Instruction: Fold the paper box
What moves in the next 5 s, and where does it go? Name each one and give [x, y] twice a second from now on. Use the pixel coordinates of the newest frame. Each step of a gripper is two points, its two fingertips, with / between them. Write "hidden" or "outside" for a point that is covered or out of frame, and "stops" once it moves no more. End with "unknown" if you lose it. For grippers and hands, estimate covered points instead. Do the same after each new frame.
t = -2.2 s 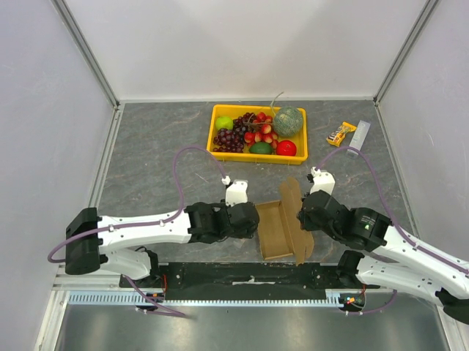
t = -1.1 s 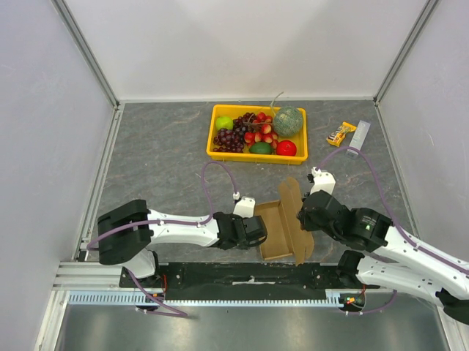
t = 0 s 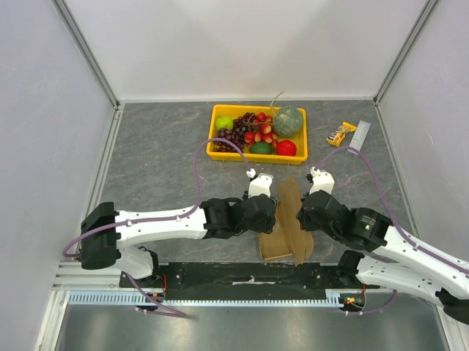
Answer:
brown cardboard box: [285, 224] [275, 227] [263, 222] [264, 217] [263, 212] [262, 215] [260, 214] [259, 215] [262, 215] [266, 214] [267, 215]
small clear plastic bag: [274, 227] [259, 229] [245, 230] [244, 223] [241, 218] [239, 228] [237, 228] [236, 227] [239, 229] [245, 232] [246, 233]
robot's left gripper: [262, 217]/[274, 220] [215, 195]/[227, 196] [201, 191]/[216, 194] [196, 177]/[211, 179] [200, 186]/[213, 188] [214, 193]/[225, 197] [217, 203]/[227, 209] [221, 204]/[230, 210] stops
robot's right gripper: [298, 215]/[298, 215] [282, 216]/[282, 216] [261, 205]/[261, 205] [262, 194]/[262, 194] [263, 196]/[263, 196] [261, 198]/[261, 198] [259, 196]/[259, 196] [258, 196]/[258, 196] [256, 198]/[256, 198] [257, 190]/[260, 182] [289, 155]/[298, 149]

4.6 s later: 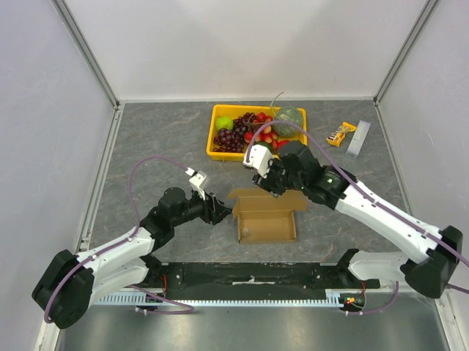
brown cardboard box: [267, 214] [267, 216] [267, 217] [267, 219] [271, 225] [273, 228] [273, 227] [273, 229] [271, 231] [269, 235] [275, 239]
robot's left gripper: [224, 203]/[232, 209] [224, 204]/[232, 210] [226, 203]/[234, 209] [227, 206]/[235, 212] [231, 212]/[239, 218] [234, 213]/[242, 220] [231, 212]/[239, 218] [235, 207]/[243, 212] [236, 211]/[242, 215] [238, 215]/[243, 219] [236, 217]/[241, 221]
robot's right gripper: [260, 184]/[265, 174] [301, 152]/[307, 150] [312, 175]/[312, 175] [303, 198]/[303, 198] [303, 213]/[303, 213] [300, 215]/[300, 215] [317, 213]/[317, 213] [314, 225]/[314, 225] [307, 232]/[307, 232] [294, 227]/[294, 227] [305, 220]/[305, 220]

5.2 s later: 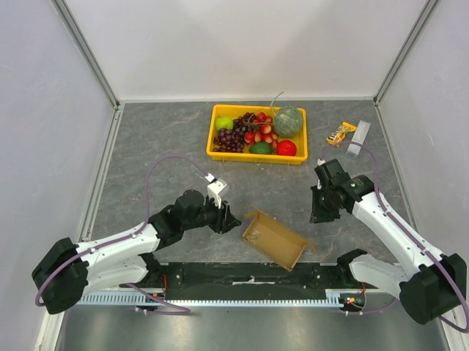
brown cardboard box: [277, 240] [277, 240] [277, 240] [277, 239] [270, 234] [258, 227] [250, 218] [247, 209] stops
robot's left gripper: [235, 218]/[240, 222] [239, 227]/[246, 235] [238, 223]/[249, 231] [244, 221]/[253, 227] [243, 220]/[250, 224] [223, 214]/[231, 215] [212, 215]/[216, 214] [217, 214]/[219, 214] [218, 215]/[228, 214] [220, 219]/[231, 219] [222, 215]/[227, 216]
robot's right gripper: [312, 221]/[313, 221] [308, 225]/[312, 226] [306, 225]/[310, 226] [306, 226]/[309, 226] [306, 225]/[309, 225] [305, 224]/[309, 225] [305, 224]/[308, 224] [304, 222]/[307, 223] [304, 213]/[308, 213] [303, 186]/[306, 186] [301, 181]/[305, 181]

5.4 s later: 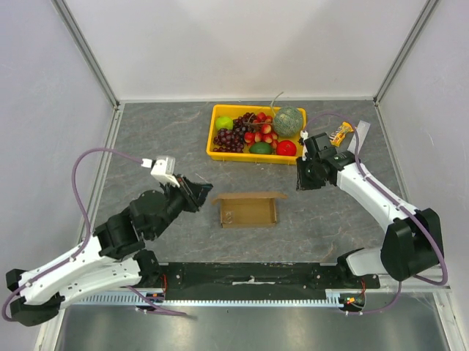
robot's left gripper: [210, 184]/[211, 184] [201, 186]/[201, 186] [211, 198]/[211, 198] [215, 201]/[215, 201] [220, 205]/[220, 205] [222, 206]/[222, 206] [219, 212]/[219, 212] stops
robot's right gripper: [298, 188]/[301, 188] [293, 194]/[293, 194] [287, 199]/[287, 199] [283, 202]/[283, 202] [276, 204]/[276, 204] [275, 209]/[275, 209] [276, 212]/[276, 212] [269, 212]/[269, 212] [273, 213]/[273, 213] [287, 207]/[287, 207] [287, 199]/[287, 199]

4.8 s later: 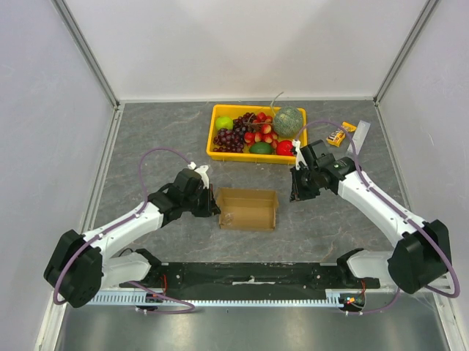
brown cardboard box: [248, 208] [249, 206] [247, 205] [246, 204] [244, 205] [242, 209] [242, 213] [242, 213] [242, 214] [242, 221] [242, 222]
small clear plastic bag: [228, 217] [229, 223] [232, 224] [229, 224] [226, 222] [223, 223] [222, 223] [222, 223] [222, 224] [221, 230] [221, 230]
robot's left gripper: [220, 212]/[220, 212] [221, 214]/[221, 214] [216, 219]/[216, 219] [215, 216]/[215, 216] [219, 215]/[219, 215] [219, 217]/[219, 217] [221, 212]/[221, 212] [203, 182]/[212, 181] [209, 198]/[209, 198] [214, 205]/[214, 205] [206, 207]/[207, 207]
robot's right gripper: [291, 200]/[291, 200] [285, 200]/[285, 200] [280, 197]/[280, 197] [276, 202]/[276, 202] [269, 206]/[269, 206] [282, 203]/[282, 203] [300, 181]/[300, 181] [289, 186]/[290, 186] [277, 200]/[277, 200] [272, 204]/[272, 204] [278, 204]/[278, 204]

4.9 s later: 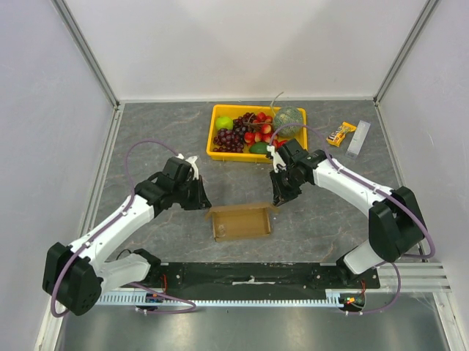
brown cardboard box: [242, 222] [242, 222] [243, 226] [245, 229] [246, 230] stops
small clear plastic bag: [221, 230] [221, 230] [223, 235] [223, 237] stops
robot's left gripper: [209, 206]/[210, 206] [206, 213]/[206, 213] [212, 217]/[212, 217] [215, 219]/[215, 219] [216, 218]/[216, 218] [216, 219]/[216, 219] [217, 222]/[217, 222] [216, 227]/[216, 227] [214, 229]/[214, 229] [210, 226]/[210, 226] [210, 227]/[210, 227]
robot's right gripper: [275, 204]/[276, 204] [280, 206]/[280, 206] [273, 211]/[273, 211] [272, 213]/[272, 213] [280, 218]/[281, 217] [281, 220]/[282, 220] [273, 222]/[273, 222] [273, 221]/[273, 221] [278, 225]/[278, 225] [278, 191]/[278, 191] [249, 209]/[249, 209]

